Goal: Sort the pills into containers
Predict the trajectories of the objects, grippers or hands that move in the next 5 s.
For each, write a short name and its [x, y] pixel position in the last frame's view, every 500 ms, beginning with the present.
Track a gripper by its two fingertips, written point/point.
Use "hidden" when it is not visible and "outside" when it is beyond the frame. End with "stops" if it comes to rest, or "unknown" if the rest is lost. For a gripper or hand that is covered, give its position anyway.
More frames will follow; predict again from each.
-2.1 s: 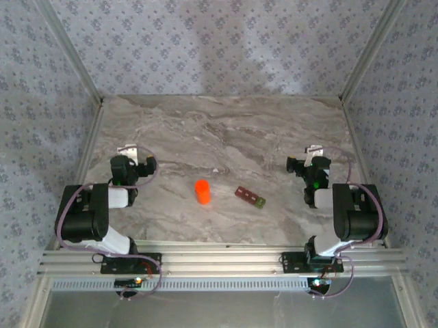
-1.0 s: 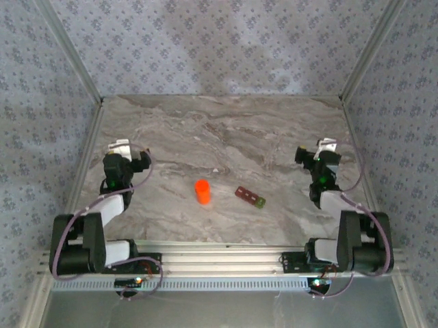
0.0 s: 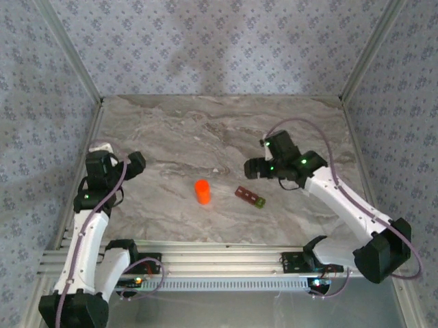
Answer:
orange pill bottle: [203, 191] [203, 190] [203, 189] [203, 185] [203, 170] [202, 155] [201, 149] stops
robot's left gripper: [115, 168]/[137, 157] [136, 181]/[158, 172] [138, 180]/[161, 171] [138, 178]/[161, 169] [139, 178]/[161, 170] [138, 179]/[161, 170] [138, 179]/[161, 171] [148, 181]/[170, 173] [162, 184]/[185, 179] [165, 184]/[187, 178] [166, 183]/[188, 177]
robot's right gripper: [249, 170]/[270, 168] [217, 206]/[237, 196] [204, 203]/[223, 194] [204, 195]/[220, 188] [204, 181]/[219, 177] [204, 162]/[219, 159] [210, 155]/[226, 153] [247, 186]/[266, 185] [247, 195]/[266, 195] [238, 206]/[255, 203] [240, 204]/[258, 202]

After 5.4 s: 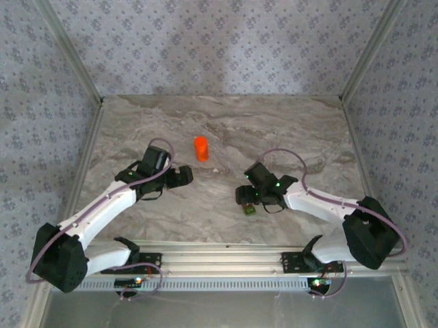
brown and green pill organizer: [246, 202] [246, 201] [243, 201] [239, 200] [238, 200] [238, 200] [242, 194] [237, 180] [231, 177] [226, 174] [224, 173]
robot's left gripper: [166, 182]/[189, 176] [167, 182]/[189, 176] [171, 181]/[192, 174] [179, 171]/[198, 162] [172, 175]/[190, 165] [171, 174]/[190, 164] [175, 175]/[193, 165] [199, 165]/[214, 156] [208, 162]/[221, 151] [213, 161]/[225, 150] [215, 162]/[227, 150]
robot's right gripper: [240, 198]/[259, 197] [240, 205]/[254, 204] [244, 199]/[248, 198] [236, 194]/[251, 193] [232, 202]/[248, 200] [232, 204]/[246, 202] [239, 199]/[245, 198] [233, 185]/[239, 184] [224, 185]/[230, 183] [222, 179]/[228, 179] [218, 177]/[225, 177]

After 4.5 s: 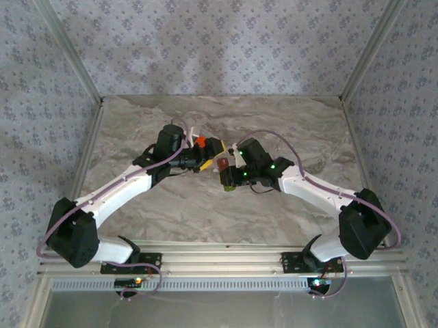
brown and green pill organizer: [226, 174] [224, 173] [222, 172] [223, 173] [229, 181] [228, 189] stops
robot's left gripper: [213, 161]/[225, 150] [215, 162]/[227, 150] [216, 161]/[228, 149] [222, 153]/[232, 140] [187, 155]/[197, 139] [176, 173]/[189, 158] [176, 173]/[190, 159] [182, 166]/[199, 155] [194, 179]/[215, 176] [190, 186]/[211, 191] [189, 190]/[210, 197]
robot's right gripper: [221, 179]/[228, 178] [218, 177]/[225, 177] [217, 178]/[223, 177] [215, 178]/[222, 177] [228, 188]/[235, 188] [229, 197]/[235, 194] [227, 203]/[240, 194] [252, 198]/[267, 194] [248, 183]/[264, 184] [237, 188]/[253, 188] [237, 190]/[253, 190]

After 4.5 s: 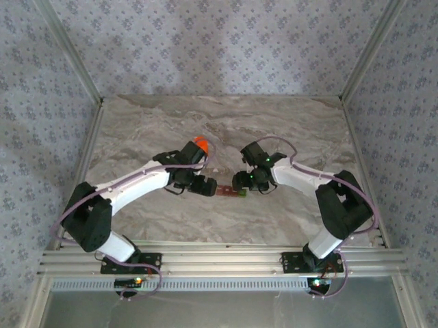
robot's left gripper: [190, 186]/[211, 191] [189, 190]/[210, 197] [196, 190]/[216, 196] [197, 191]/[216, 199] [197, 184]/[216, 193] [196, 179]/[215, 187] [196, 173]/[215, 182] [197, 169]/[217, 177] [174, 147]/[197, 147] [144, 172]/[161, 158] [147, 179]/[163, 163]
robot's right gripper: [237, 188]/[253, 188] [237, 190]/[253, 190] [235, 189]/[250, 190] [234, 189]/[249, 189] [232, 190]/[247, 190] [231, 190]/[246, 190] [230, 190]/[245, 190] [231, 190]/[246, 190] [231, 156]/[248, 158] [201, 139]/[219, 137] [194, 146]/[212, 140]

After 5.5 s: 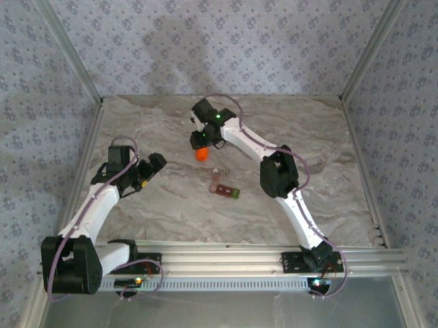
orange pill bottle: [201, 148] [224, 130] [237, 138] [238, 150] [237, 152] [237, 150] [236, 143] [234, 136] [234, 133] stops
robot's left gripper: [149, 179]/[164, 163] [160, 164]/[177, 154] [198, 153]/[217, 162] [219, 153]/[234, 170] [226, 150]/[238, 163] [230, 153]/[239, 163] [226, 146]/[235, 154] [225, 140]/[234, 147] [228, 139]/[237, 146] [229, 138]/[238, 145] [231, 136]/[240, 143]
robot's right gripper: [197, 146]/[205, 143] [213, 127]/[223, 126] [233, 131]/[244, 132] [235, 142]/[246, 143] [230, 145]/[241, 148] [230, 147]/[240, 149] [242, 134]/[255, 143] [254, 115]/[266, 127] [234, 114]/[247, 124] [234, 120]/[242, 126] [239, 119]/[245, 122]

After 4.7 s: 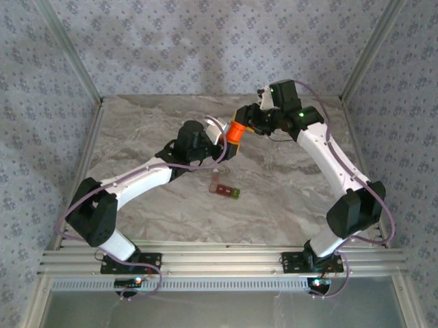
robot's right gripper: [234, 120]/[242, 125] [239, 116]/[247, 121] [249, 101]/[261, 113] [235, 115]/[246, 124] [241, 120]/[247, 123] [253, 102]/[262, 112] [236, 111]/[248, 122] [241, 117]/[253, 128] [238, 117]/[251, 128] [234, 120]/[243, 128] [238, 123]/[245, 127]

